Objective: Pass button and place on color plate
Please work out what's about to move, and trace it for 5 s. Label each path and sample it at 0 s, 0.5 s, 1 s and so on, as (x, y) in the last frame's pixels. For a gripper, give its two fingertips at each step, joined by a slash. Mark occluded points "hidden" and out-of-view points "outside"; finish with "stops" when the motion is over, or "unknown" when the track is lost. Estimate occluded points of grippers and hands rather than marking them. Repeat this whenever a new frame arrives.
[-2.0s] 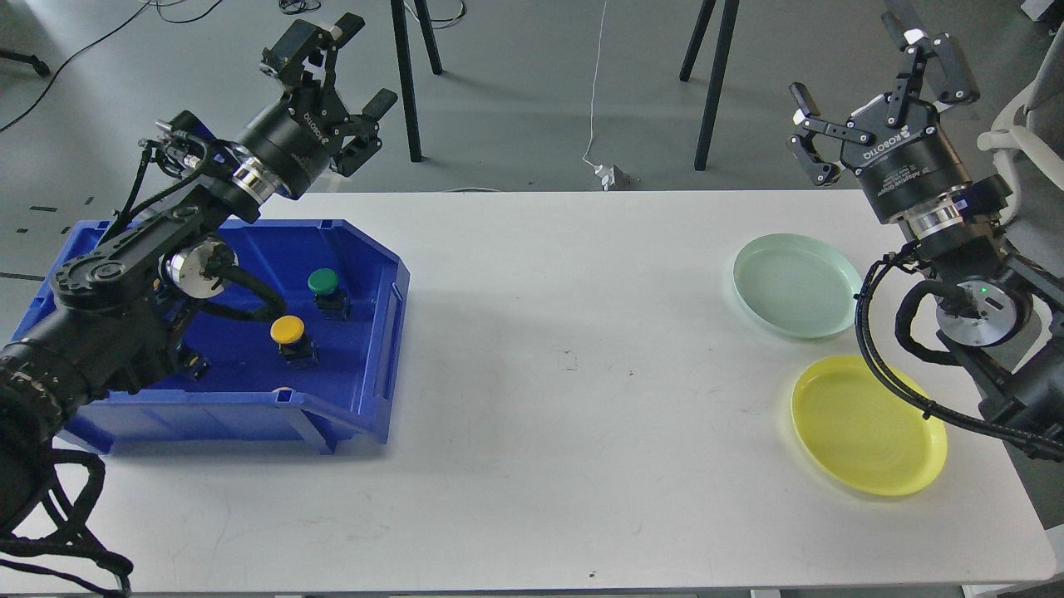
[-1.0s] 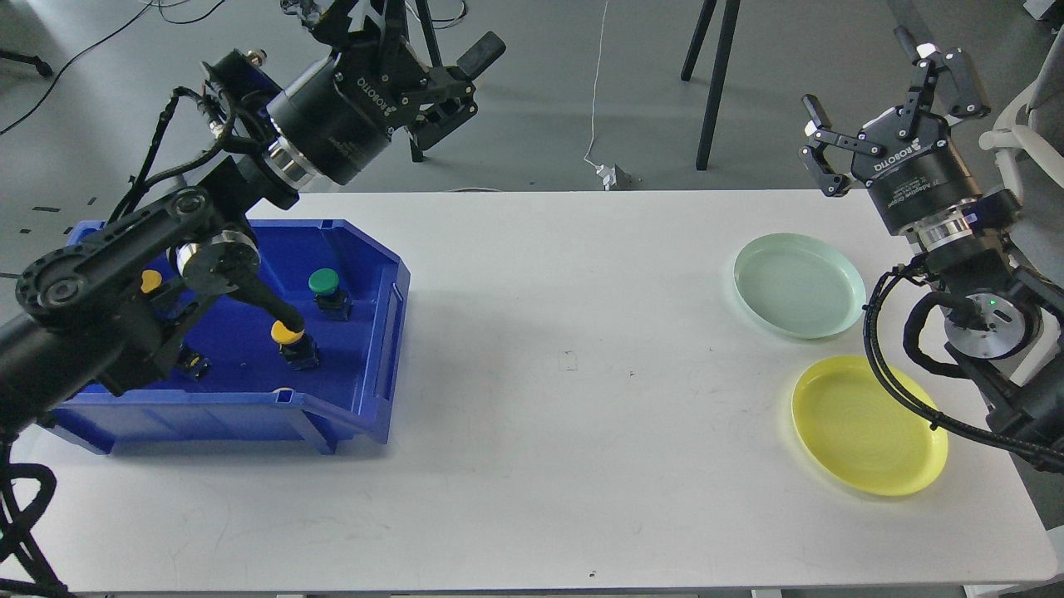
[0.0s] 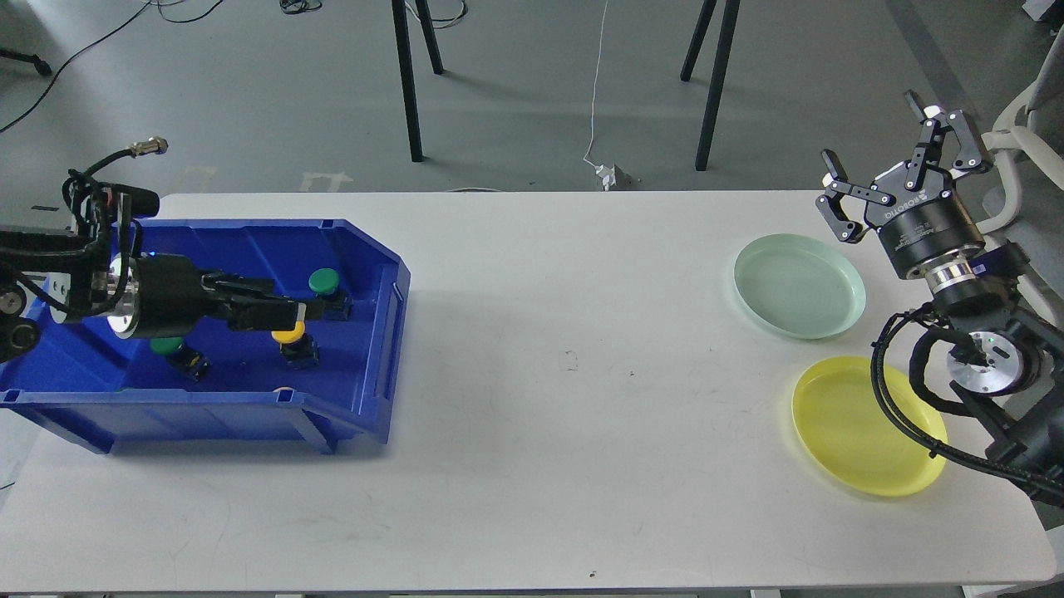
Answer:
yellow push button: (294, 342) (294, 342) (295, 342) (296, 341) (298, 339) (301, 334) (296, 184) (535, 83) (657, 156) stops
robot's left gripper: (314, 307)/(266, 293) (309, 308)/(259, 296) (305, 335)/(255, 325) (313, 333)/(265, 323) (304, 339)/(280, 335) (299, 329)/(293, 328) (286, 163)/(280, 165) (538, 59)/(537, 68) (639, 144)/(636, 151) stops
robot's right gripper: (908, 95)/(830, 148) (922, 95)/(842, 148) (925, 95)/(845, 148) (924, 100)/(845, 152) (926, 106)/(847, 158) (925, 112)/(846, 163) (960, 94)/(874, 143) (982, 80)/(894, 132) (786, 97)/(730, 164) (685, 124)/(642, 187) (669, 124)/(636, 172)

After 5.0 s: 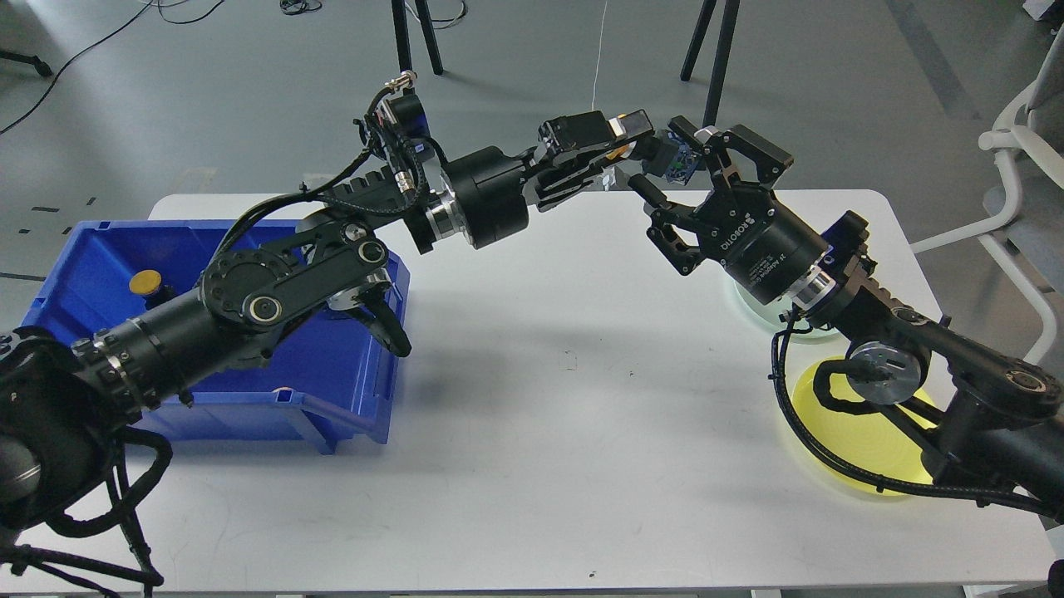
yellow push button: (655, 154) (653, 156) (655, 158) (667, 158) (757, 195) (899, 297) (914, 381) (908, 404) (896, 406) (884, 408) (887, 422)
robot's left gripper: (639, 140)/(635, 147) (638, 141)/(634, 148) (640, 146)/(632, 161) (631, 127)/(613, 171) (619, 111)/(606, 161) stops
robot's right gripper: (669, 124)/(636, 172) (657, 131)/(643, 151) (649, 141)/(649, 142) (650, 139)/(650, 139) (768, 162)/(768, 162) (905, 309)/(905, 309) (924, 382)/(923, 383) (912, 389)/(905, 403) (906, 385)/(894, 407) (891, 387)/(877, 411) (902, 396)/(882, 429)

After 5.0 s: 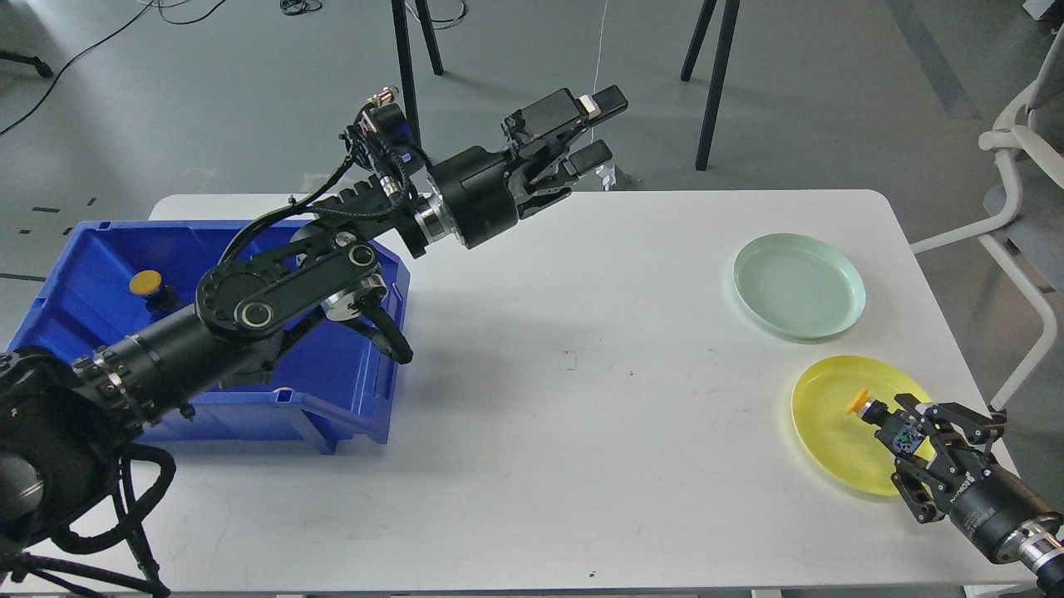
yellow push button: (888, 424) (887, 381) stops
robot's left gripper: (616, 110)/(605, 161) (614, 107)/(604, 160) (488, 28)/(506, 98) (304, 162)/(283, 189) (201, 289)/(148, 285) (186, 317)/(129, 317) (190, 334)/(132, 334) (190, 336)/(139, 337) (181, 336)/(137, 337) (181, 348)/(138, 348) (174, 344)/(153, 344)
robot's right gripper: (902, 395)/(882, 429) (901, 390)/(878, 426) (905, 244)/(850, 294) (914, 122)/(828, 174) (905, 149)/(824, 199) (904, 155)/(824, 204) (905, 160)/(825, 209) (905, 170)/(825, 219) (907, 175)/(827, 224) (907, 179)/(828, 227) (907, 185)/(828, 233)

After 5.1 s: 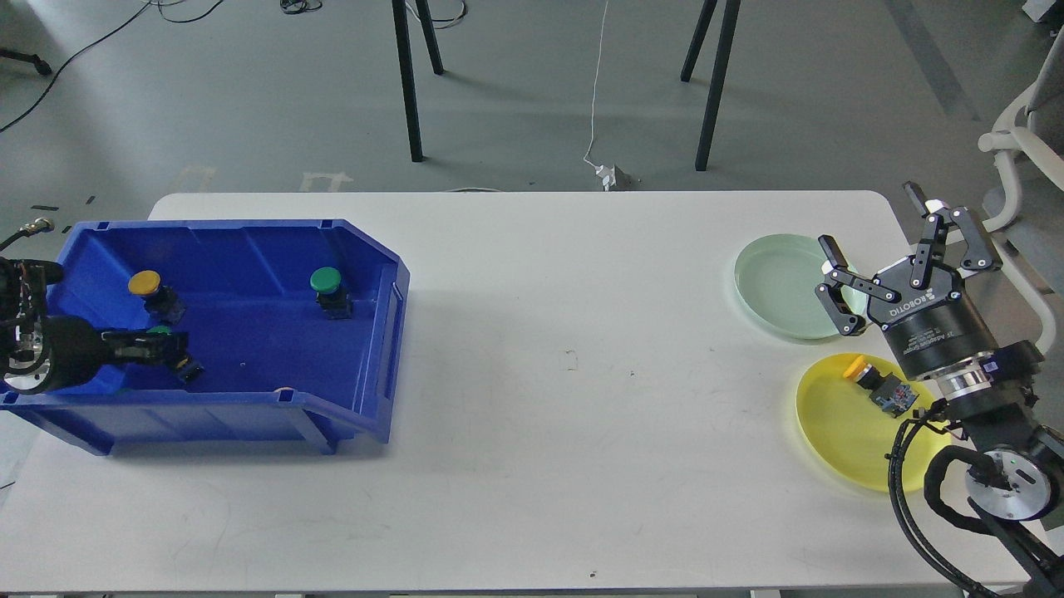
green push button: (175, 354) (183, 319) (287, 169) (581, 165) (597, 194) (598, 201) (598, 203) (598, 202) (598, 201) (626, 194) (722, 184)
robot's left gripper: (172, 342)/(155, 342) (181, 305)/(169, 305) (303, 133)/(297, 140) (571, 154)/(569, 166) (580, 179)/(576, 189) (584, 186)/(579, 195) (584, 188)/(578, 196) (584, 188)/(578, 196) (585, 185)/(575, 199) (580, 173)/(558, 210) (578, 169)/(557, 207)
robot's right gripper: (908, 185)/(829, 233) (909, 186)/(830, 234) (934, 172)/(851, 220) (873, 173)/(804, 227) (690, 193)/(651, 253) (645, 195)/(609, 252) (654, 174)/(615, 227) (614, 184)/(600, 205) (606, 195)/(606, 195) (608, 196)/(607, 197) (774, 168)/(774, 168)

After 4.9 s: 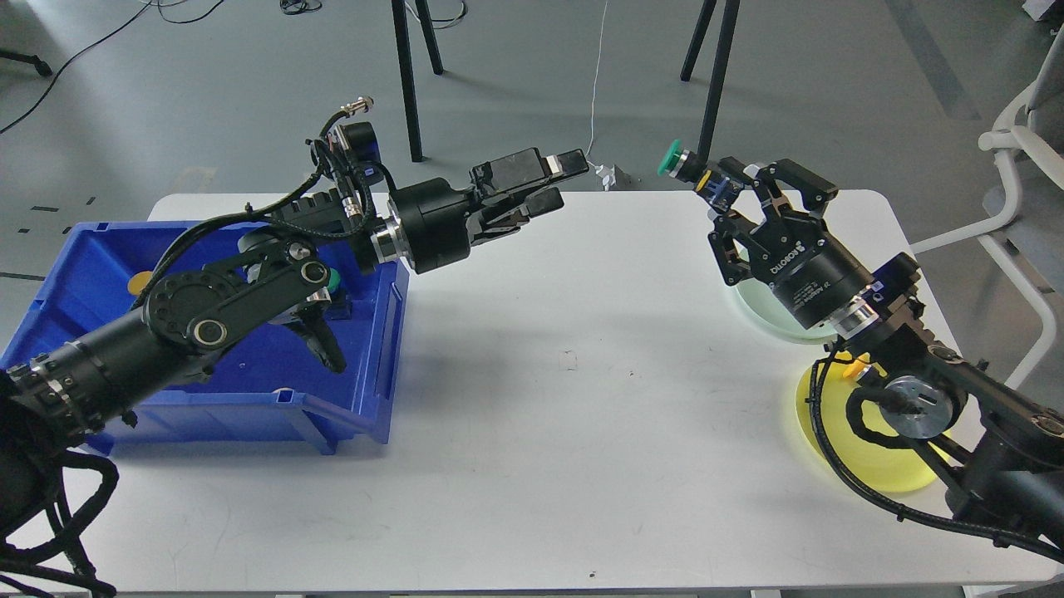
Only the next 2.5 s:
green push button: (700, 176) (829, 221) (836, 244) (831, 264) (823, 274) (803, 304)
robot's left gripper: (578, 169)/(557, 207) (579, 171)/(558, 209) (576, 170)/(556, 208) (576, 170)/(556, 208) (575, 169)/(555, 207) (545, 136)/(534, 187)
robot's right gripper: (736, 167)/(736, 168) (846, 215)/(846, 215) (857, 237)/(857, 238) (845, 248)/(852, 260) (841, 245)/(853, 266) (847, 200)/(859, 235)

